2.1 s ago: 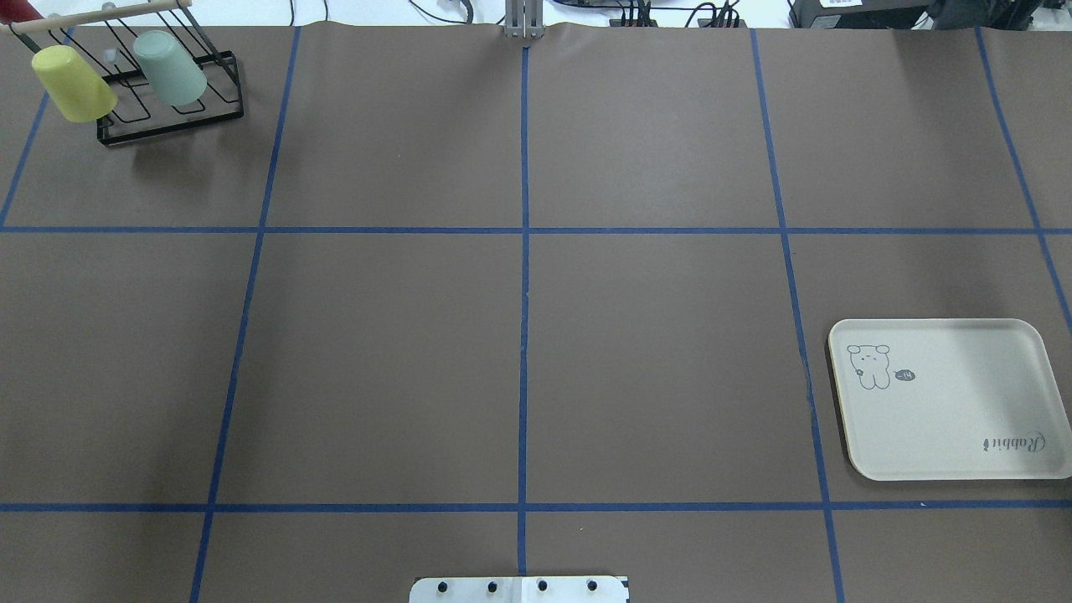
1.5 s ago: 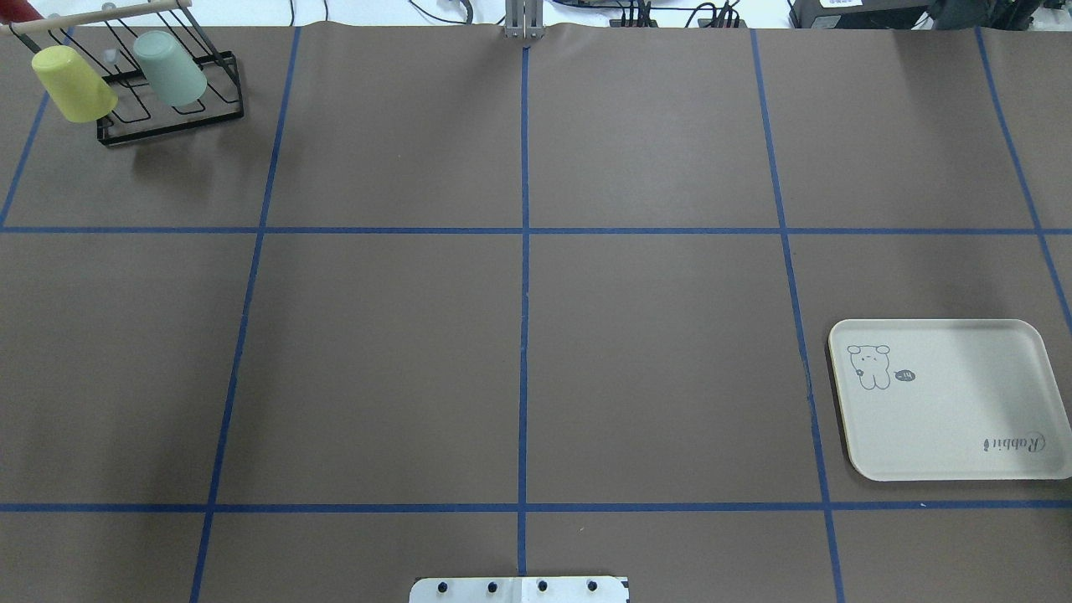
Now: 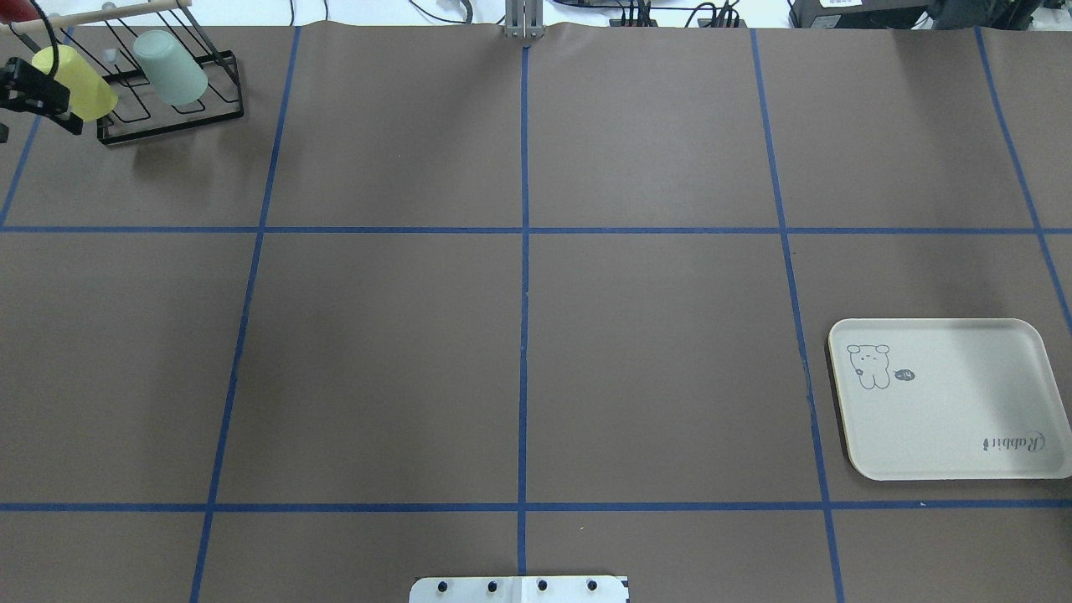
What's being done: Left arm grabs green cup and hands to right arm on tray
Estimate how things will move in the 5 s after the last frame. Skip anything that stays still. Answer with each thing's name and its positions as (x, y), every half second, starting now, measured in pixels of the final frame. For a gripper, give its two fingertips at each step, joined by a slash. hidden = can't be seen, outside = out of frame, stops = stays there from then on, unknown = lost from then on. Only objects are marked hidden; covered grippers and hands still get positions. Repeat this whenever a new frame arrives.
robot's left gripper: (48, 119)/(114, 110) (105, 116)/(169, 110) (122, 92)/(187, 91) (133, 78)/(193, 78) (134, 59)/(195, 56) (129, 57)/(192, 54) (130, 56)/(193, 53) (134, 55)/(194, 53) (137, 57)/(193, 54) stops

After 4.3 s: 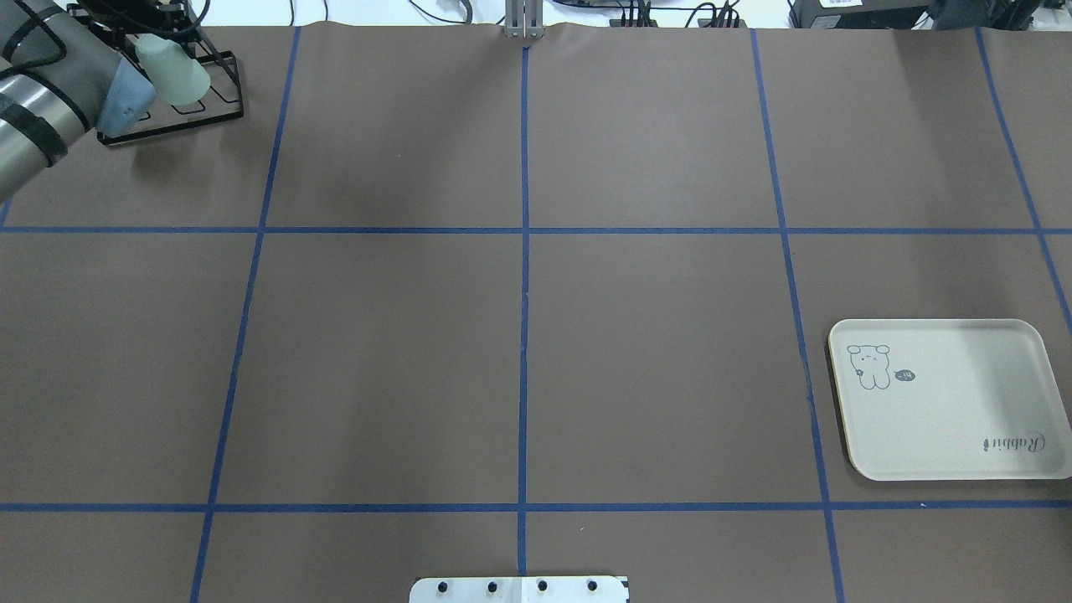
pale green cup: (171, 67) (174, 65) (167, 67) (159, 69) (151, 69) (141, 55) (131, 42) (189, 102) (293, 163) (384, 191) (415, 199)
robot's left gripper: (139, 57)/(191, 54) (145, 52)/(189, 49) (136, 60)/(181, 57) (131, 69)/(175, 65) (111, 51)/(158, 44) (89, 27)/(138, 17) (87, 26)/(138, 16) (156, 96)/(206, 81) (262, 166)/(310, 141) (353, 199)/(397, 159) (382, 208)/(422, 162)
robot's right gripper: outside outside outside outside outside outside (1055, 235)/outside (961, 213)/(1015, 220) (871, 193)/(923, 209) (804, 198)/(850, 222) (777, 184)/(813, 218)

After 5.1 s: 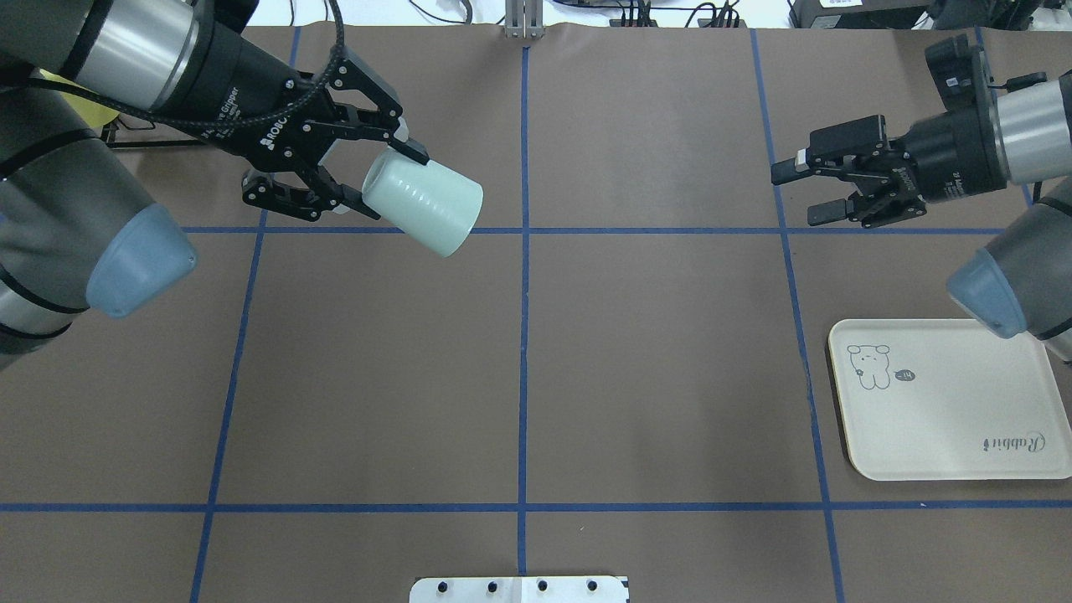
pale green cup: (422, 201) (439, 168) (449, 119) (469, 127) (490, 128) (512, 137) (535, 154) (556, 170) (554, 177) (561, 172) (568, 167)
robot's left gripper: (384, 208)/(425, 160) (403, 184)/(435, 124) (417, 147)/(433, 69) (440, 160)/(448, 75) (466, 171)/(471, 84) (489, 180)/(494, 93) (517, 204)/(524, 118) (527, 214)/(533, 129) (524, 217)/(531, 132) (524, 217)/(531, 133) (503, 238)/(511, 113)
robot's right gripper: (772, 177)/(806, 215) (698, 157)/(727, 210) (623, 174)/(633, 243) (599, 159)/(593, 237) (581, 148)/(572, 231) (571, 155)/(562, 234) (564, 159)/(556, 228) (560, 179)/(556, 216) (564, 180)/(559, 216) (562, 194)/(560, 205) (563, 197)/(562, 201)

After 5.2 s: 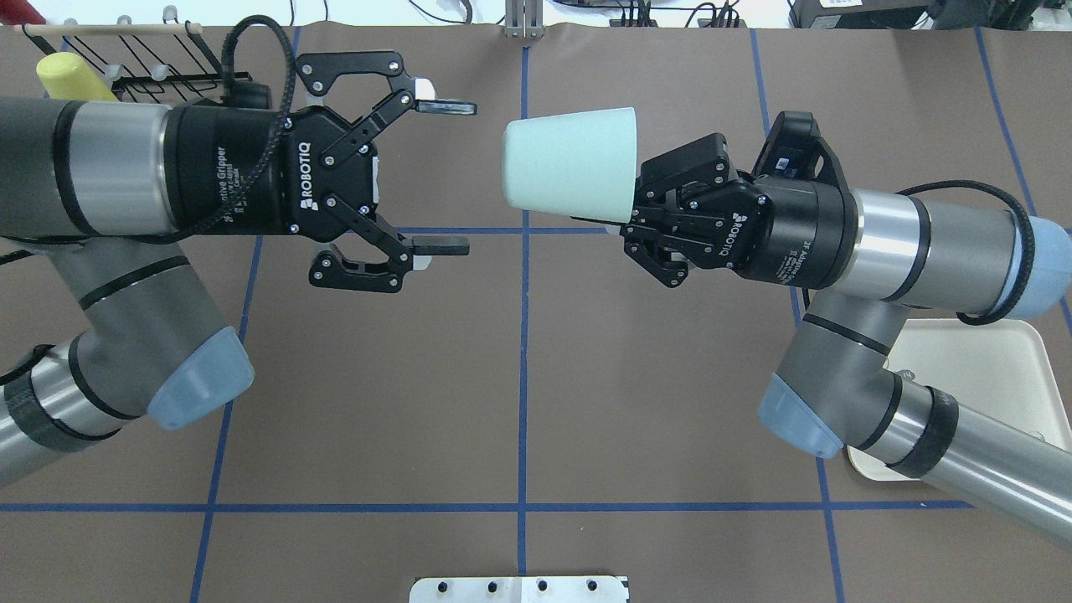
pale green cup: (571, 164) (621, 211) (706, 231) (794, 248) (882, 266) (935, 319) (974, 371) (980, 385) stops
robot's left gripper: (471, 237)/(477, 112) (382, 195)/(396, 79) (285, 168)/(314, 77) (177, 146)/(214, 80) (113, 134)/(159, 84) (97, 132)/(147, 87) stops
robot's right gripper: (572, 198)/(572, 202) (622, 232)/(621, 235) (704, 261)/(704, 263) (821, 262)/(822, 263) (897, 272)/(898, 273) (975, 325)/(977, 326) (990, 378)/(992, 378) (999, 390)/(1001, 391) (1005, 391)/(1008, 392) (994, 390)/(1015, 393) (1024, 353)/outside

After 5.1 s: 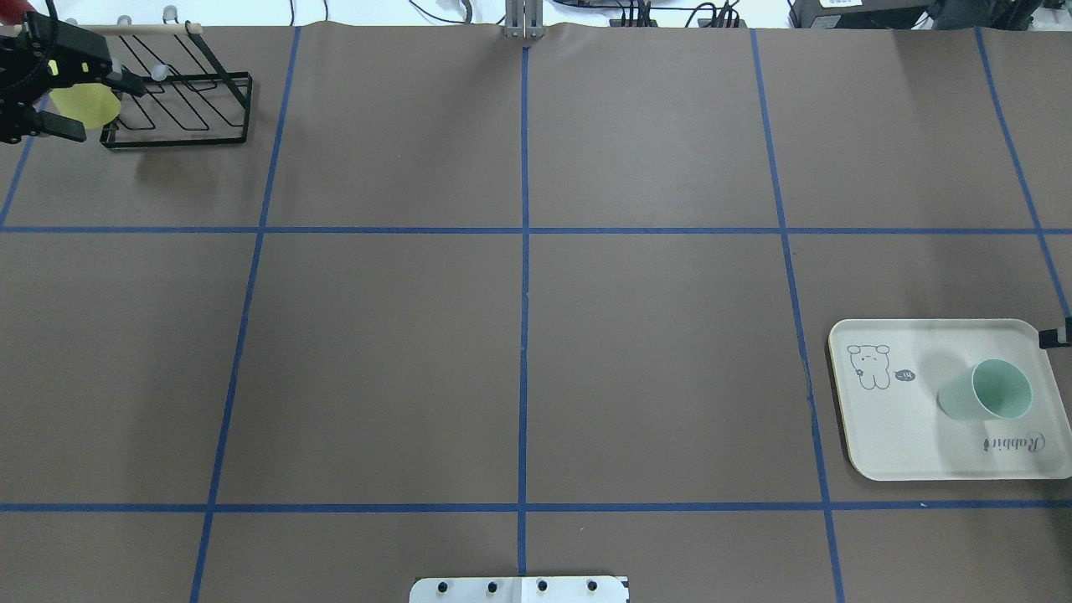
robot's left gripper: (85, 130)/(139, 90) outside/(42, 113) outside outside outside outside outside outside outside outside outside
robot's right gripper: (1037, 343)/outside outside outside outside outside outside outside outside stops

